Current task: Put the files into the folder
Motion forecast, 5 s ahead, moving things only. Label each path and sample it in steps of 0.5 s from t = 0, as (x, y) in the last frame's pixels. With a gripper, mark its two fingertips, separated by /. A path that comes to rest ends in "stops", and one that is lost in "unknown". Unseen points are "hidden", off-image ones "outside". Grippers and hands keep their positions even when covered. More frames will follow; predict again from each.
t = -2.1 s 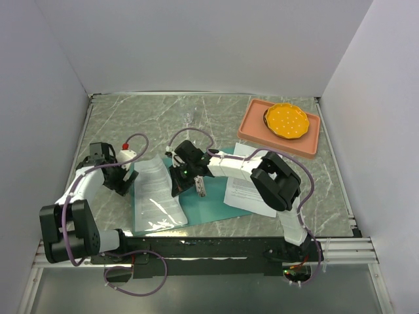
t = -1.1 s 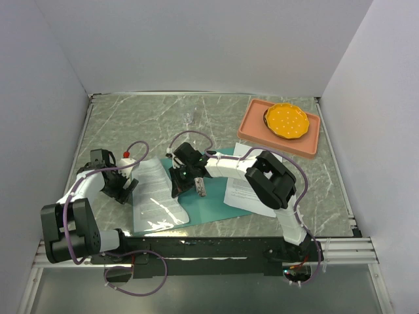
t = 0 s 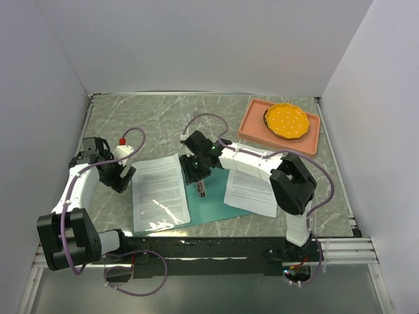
teal folder with metal clip: (190, 190) (190, 190) (190, 190) (189, 190) (186, 185) (185, 181) stops
printed sheet under clear plastic: (159, 193) (159, 193) (159, 193) (157, 193) (152, 182) (151, 177) stops
robot's left gripper: (109, 176)/(126, 188) (110, 177)/(127, 189) (110, 177)/(127, 189) (110, 176)/(127, 188) (110, 176)/(127, 188) (116, 168)/(134, 179) (149, 166)/(162, 177) (179, 174)/(180, 175) (183, 178)/(189, 183) (184, 185)/(186, 188) (184, 186)/(187, 189)
robot's right gripper: (187, 184)/(195, 181) (197, 186)/(206, 183) (192, 186)/(202, 183) (195, 187)/(198, 186) (190, 179)/(190, 179) (180, 173)/(194, 172) (197, 172)/(197, 172) (192, 182)/(192, 182) (195, 185)/(195, 185) stops

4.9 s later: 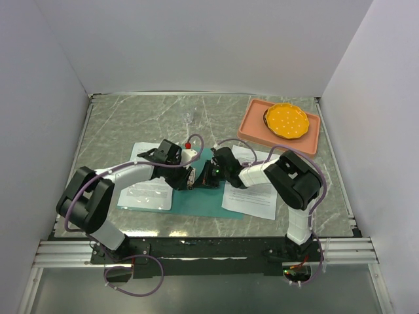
robot's left gripper: (183, 186)/(187, 189) (184, 186)/(187, 189) (186, 186)/(187, 187) (187, 186)/(189, 187) (189, 172)/(191, 174) (183, 179)/(185, 180) stops

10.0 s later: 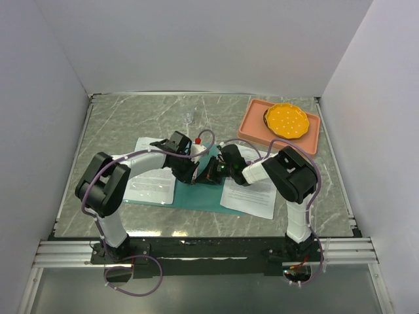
printed sheet under clear plastic: (151, 171) (151, 171) (151, 170) (151, 170) (151, 170) (150, 173) (148, 179) stops
robot's left gripper: (190, 182)/(191, 184) (191, 180)/(193, 181) (187, 154)/(188, 155) (173, 163)/(175, 164) (172, 166)/(173, 167) (170, 170)/(171, 170) (163, 172)/(165, 173) (157, 154)/(163, 157) (152, 158)/(158, 161) (150, 161)/(156, 164) (149, 166)/(155, 169)
robot's right gripper: (196, 181)/(196, 181) (196, 181)/(196, 181) (196, 182)/(196, 182) (190, 182)/(190, 182) (182, 181)/(182, 181) (182, 163)/(182, 163) (191, 156)/(191, 156) (228, 161)/(248, 164) (216, 192)/(231, 187) (217, 204)/(230, 200) (221, 202)/(224, 201)

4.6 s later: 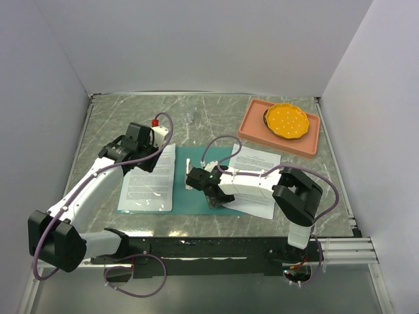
white printed paper sheets: (251, 181) (251, 182) (246, 181) (218, 179) stops
robot's left gripper: (150, 162)/(155, 165) (149, 166)/(155, 169) (149, 166)/(155, 169) (149, 167)/(155, 171) (148, 168)/(154, 171) (148, 168)/(154, 171) (149, 166)/(155, 170) (150, 171)/(151, 172) (150, 175)/(150, 175) (150, 179)/(150, 179) (150, 180)/(150, 180)
robot's right gripper: (218, 204)/(229, 200) (222, 201)/(223, 201) (218, 202)/(218, 202) (196, 206)/(196, 206) (188, 206)/(191, 204) (182, 208)/(190, 201) (204, 166)/(208, 166) (191, 160)/(193, 160) (185, 149)/(188, 150) (185, 152)/(190, 154) (185, 155)/(191, 158)

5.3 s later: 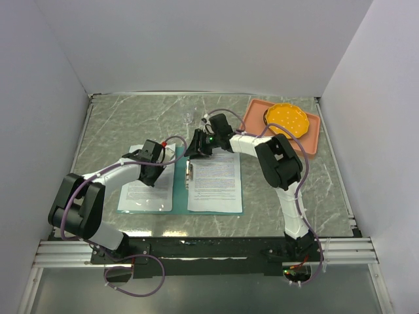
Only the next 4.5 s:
robot's left gripper: (150, 182)/(150, 182) (148, 183)/(148, 183) (148, 183)/(148, 183) (147, 183)/(147, 183) (147, 183)/(147, 183) (147, 183)/(147, 183) (147, 182)/(147, 182) (140, 173)/(149, 179) (102, 134)/(129, 143) (56, 144)/(92, 148)
robot's right gripper: (184, 155)/(189, 158) (182, 159)/(187, 161) (180, 158)/(184, 160) (181, 161)/(185, 163) (179, 155)/(182, 157) (180, 162)/(182, 164) (178, 166)/(180, 167) (182, 169)/(182, 169) (191, 140)/(191, 140) (222, 159)/(231, 157)

